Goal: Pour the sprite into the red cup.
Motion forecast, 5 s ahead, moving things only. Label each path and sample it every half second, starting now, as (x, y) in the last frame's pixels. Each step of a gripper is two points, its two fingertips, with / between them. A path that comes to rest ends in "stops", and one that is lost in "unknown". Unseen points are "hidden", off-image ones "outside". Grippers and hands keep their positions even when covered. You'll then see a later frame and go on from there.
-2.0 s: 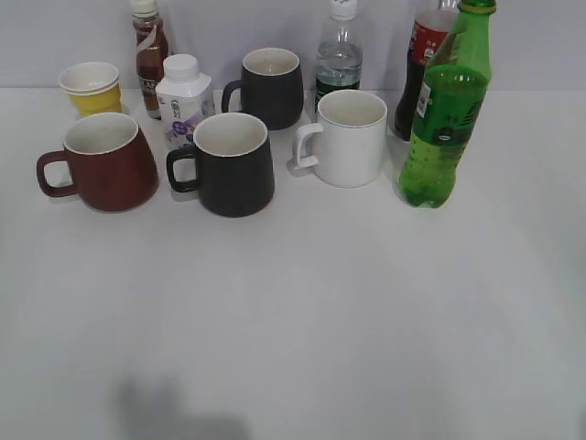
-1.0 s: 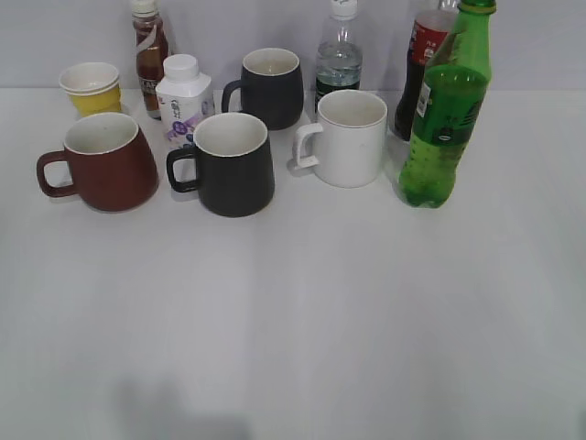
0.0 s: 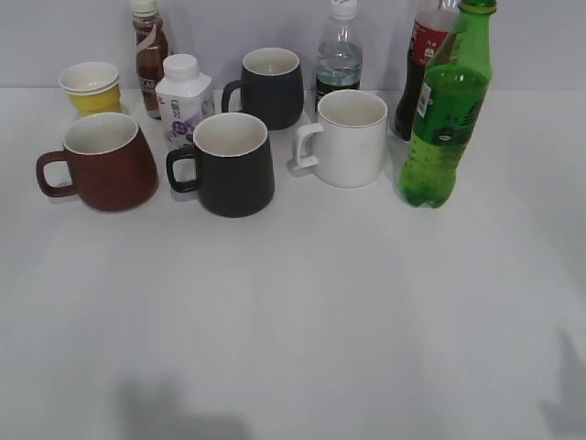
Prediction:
red mug: (104, 162) (104, 162) (104, 162) (104, 162) (104, 162) (104, 162) (109, 153) (102, 148) (68, 143) (15, 121) (30, 143)
robot's left gripper: outside outside outside outside/(17, 216) (22, 187)/(44, 189) (26, 174)/(57, 176) (55, 155)/(78, 159) (74, 141)/(81, 142) (15, 129)/(23, 131) outside outside
robot's right gripper: outside outside outside outside outside outside outside outside (538, 107)/outside (438, 135)/(496, 121) (410, 132)/(459, 123)

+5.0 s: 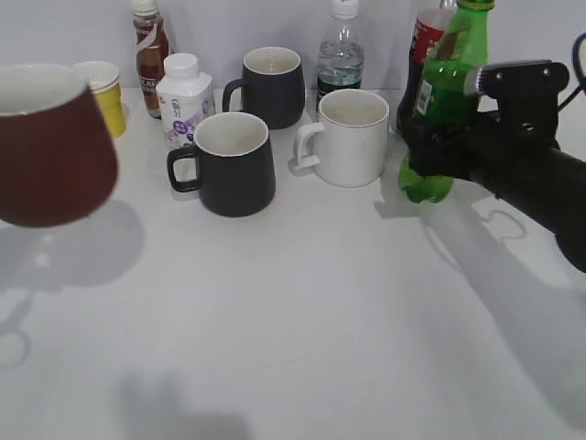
red mug: (31, 145) (100, 189) (190, 264) (258, 241) (297, 217) (267, 188) (272, 195) (274, 202) (270, 211) (277, 220) (281, 230)
green Sprite bottle: (447, 104) (449, 95) (456, 90) (444, 72) (426, 62) (396, 79) (377, 84) (375, 89) (372, 99) (372, 107) (373, 108)
robot's left gripper: outside (56, 144)/(63, 147) (159, 195)/(165, 200) (232, 189)/(238, 194) (271, 172)/(276, 177) (230, 151)/(236, 154) (236, 154)/(241, 158) (240, 157)/(245, 161) (237, 164)/(242, 168) (247, 166)/(252, 171) (253, 171)/(258, 177)
robot's right gripper: (411, 129)/(459, 121) (403, 122)/(447, 117) (416, 117)/(450, 114) (417, 96)/(455, 76) (401, 100)/(431, 66) (384, 107)/(405, 67) (370, 102)/(382, 58) (371, 102)/(382, 58) (374, 102)/(380, 58) (376, 101)/(377, 58) (380, 95)/(380, 53)

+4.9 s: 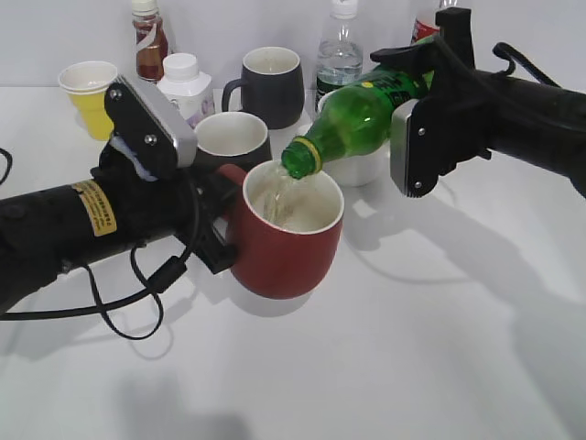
red mug: (280, 228) (282, 234) (277, 230) (277, 229) (276, 231) (275, 225) (271, 190) (191, 139) (99, 105) (101, 124) (103, 142)
green Sprite bottle: (373, 109) (374, 104) (374, 102) (374, 101) (374, 99) (375, 91) (380, 71) (420, 31) (472, 22) (477, 41) (482, 61)
robot's left gripper: (253, 171)/(258, 176) (256, 175)/(260, 181) (250, 176)/(255, 181) (249, 175)/(254, 180) (249, 175)/(253, 180) (249, 176)/(253, 181) (238, 145)/(243, 149) (147, 100)/(154, 103) (43, 85)/(51, 87) (3, 120)/(11, 121) (40, 151)/(47, 153)
robot's right gripper: (379, 98)/(378, 56) (383, 91)/(382, 50) (384, 90)/(384, 48) (384, 89)/(384, 47) (385, 87)/(384, 46) (386, 84)/(388, 41) (370, 93)/(386, 49) (378, 50)/(411, 24) (435, 26)/(474, 18) (450, 83)/(487, 81) (446, 94)/(483, 92)

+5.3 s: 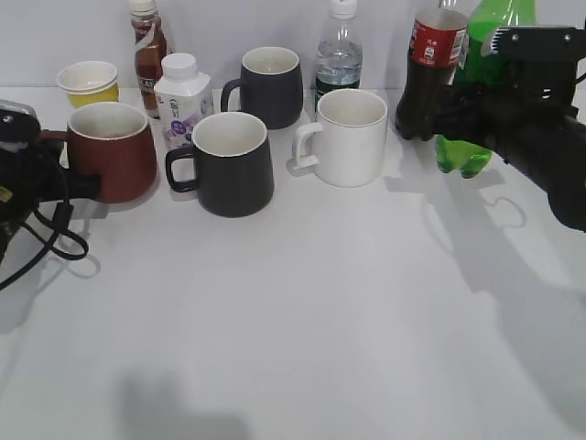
green Sprite bottle: (485, 71) (485, 71) (481, 71) (472, 81) (467, 100) (467, 104) stops
robot's left gripper: (52, 139)/(59, 140) (62, 149)/(69, 150) (54, 146)/(77, 148) (42, 151)/(72, 154) (9, 155)/(41, 156) outside/(25, 151) outside/(7, 174) outside outside stops
robot's right gripper: (446, 94)/(484, 92) (447, 94)/(484, 92) (444, 94)/(481, 91) (432, 110)/(468, 104) (424, 123)/(463, 120) (436, 152)/(488, 147) (457, 214)/(510, 208) (545, 329)/outside outside outside outside

